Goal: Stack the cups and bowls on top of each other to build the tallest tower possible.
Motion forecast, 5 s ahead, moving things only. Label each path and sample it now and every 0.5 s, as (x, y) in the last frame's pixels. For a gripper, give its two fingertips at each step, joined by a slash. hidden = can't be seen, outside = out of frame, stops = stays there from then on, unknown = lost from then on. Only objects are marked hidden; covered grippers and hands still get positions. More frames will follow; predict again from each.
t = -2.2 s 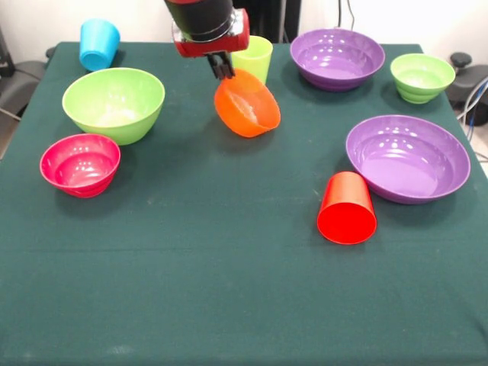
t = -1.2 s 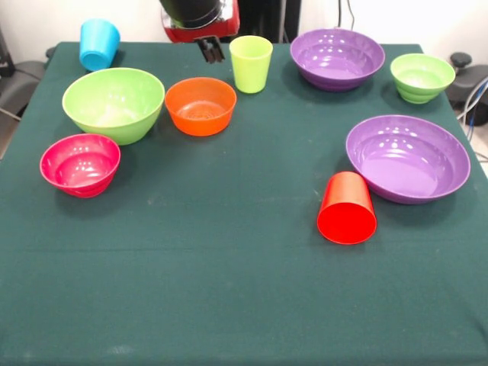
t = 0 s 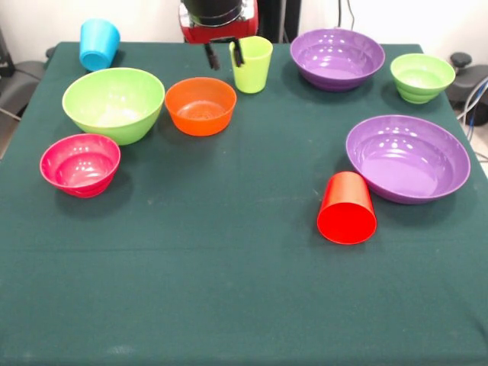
robot gripper: (216, 69)/(240, 66) (204, 78)/(238, 76) (196, 87)/(234, 85) (188, 103)/(226, 105) (185, 106)/(222, 109) (186, 104)/(224, 106) (192, 95)/(230, 97) (199, 88)/(236, 90) (204, 86)/(239, 88) (211, 87)/(246, 89) (230, 92)/(265, 93)

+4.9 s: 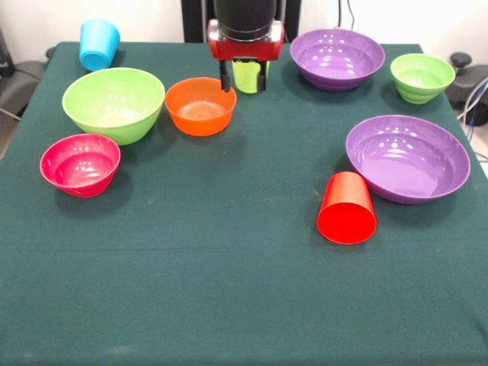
robot gripper: (226, 91)/(262, 91) (242, 98)/(277, 98) (244, 100)/(278, 100) (237, 97)/(272, 97) (231, 93)/(267, 94) (219, 91)/(254, 93) (209, 90)/(245, 92) (205, 97)/(240, 99) (207, 111)/(240, 114) (211, 117)/(239, 120) (214, 113)/(231, 120)

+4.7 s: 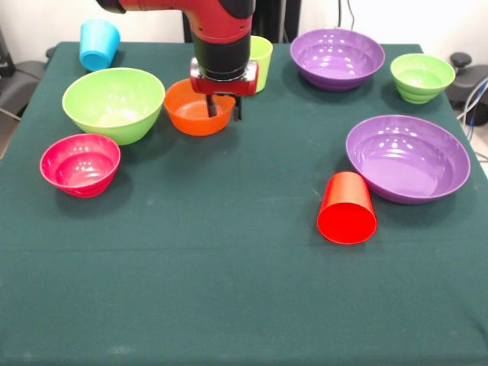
orange bowl: (199, 106) (193, 105) (192, 104) (192, 109) (190, 101) (187, 87) (186, 64) (186, 40) (206, 22) (226, 11) (238, 5)
large green bowl: (114, 105) (109, 104) (108, 104) (106, 105) stops
robot gripper: (213, 117)/(237, 120) (215, 111)/(227, 120) (215, 109)/(227, 117) (221, 107)/(233, 110) (219, 101)/(231, 103) (216, 88)/(228, 92) (215, 65)/(228, 72) (215, 41)/(228, 50) (235, 21)/(247, 32) (253, 10)/(265, 20) (265, 4)/(276, 14)

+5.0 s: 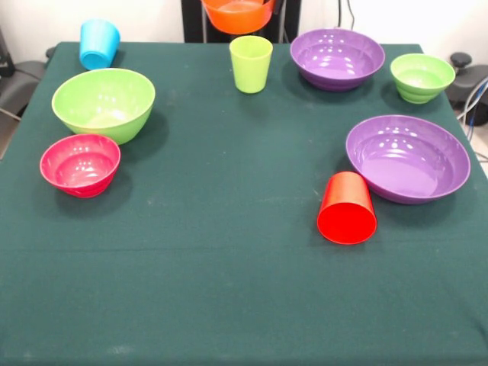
orange bowl: (238, 5) (238, 5) (239, 7) (241, 9) (242, 10) (245, 11) (249, 13) (253, 16) (256, 38) stops
robot gripper: (265, 4)/(276, 14) (264, 3)/(275, 13) (265, 7)/(277, 17) (265, 10)/(277, 19) (266, 12)/(278, 21) (270, 13)/(281, 22) (274, 14)/(286, 23) (276, 15)/(290, 24) (268, 17)/(297, 29) stops

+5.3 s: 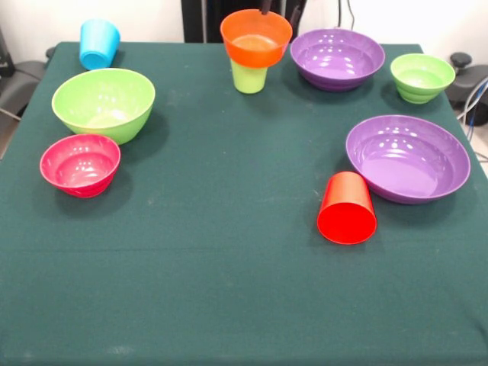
robot gripper: (264, 14)/(293, 26) (271, 18)/(285, 22) (274, 18)/(283, 21) (266, 15)/(291, 25) (266, 17)/(296, 29) (272, 27)/(303, 39) (271, 35)/(301, 47) (269, 40)/(298, 51) (276, 35)/(291, 48) (278, 34)/(287, 47) (278, 34)/(287, 47)

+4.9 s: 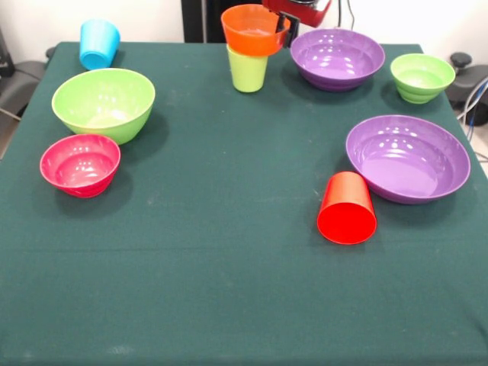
orange bowl: (255, 30) (255, 30) (249, 31) (246, 32) (245, 33) (243, 32) (243, 27) (246, 21) (248, 24) stops
robot gripper: (278, 34)/(287, 47) (278, 34)/(286, 47) (271, 34)/(280, 47) (269, 35)/(278, 47) (268, 38)/(277, 50) (266, 36)/(276, 47) (267, 28)/(277, 39) (271, 21)/(281, 33) (272, 24)/(282, 36) (271, 26)/(280, 41) (271, 26)/(280, 41)

